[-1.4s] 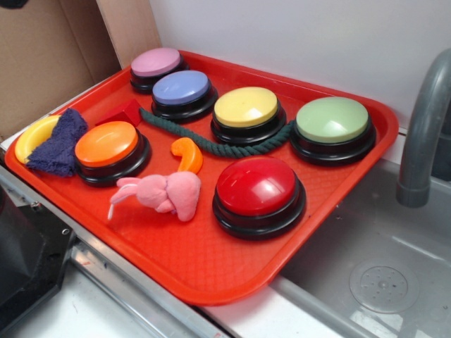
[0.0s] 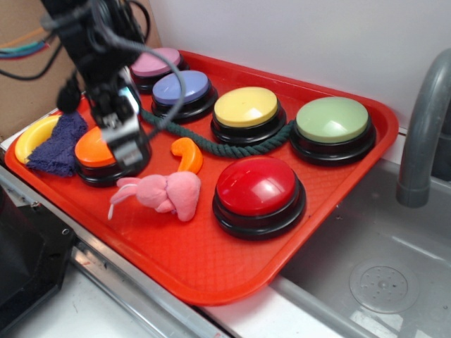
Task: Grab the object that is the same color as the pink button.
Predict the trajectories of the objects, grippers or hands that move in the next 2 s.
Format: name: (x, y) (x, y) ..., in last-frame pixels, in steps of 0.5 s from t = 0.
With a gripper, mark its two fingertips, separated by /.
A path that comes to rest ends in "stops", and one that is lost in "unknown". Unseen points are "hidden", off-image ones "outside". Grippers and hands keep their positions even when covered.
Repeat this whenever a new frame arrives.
pink plush bunny: (163, 194) (163, 194) (168, 194) (162, 179) (147, 138)
robot's right gripper: (140, 116)/(148, 152) (168, 163)/(172, 204) (176, 186)/(180, 217) (170, 188)/(177, 213) (134, 109)/(154, 124)

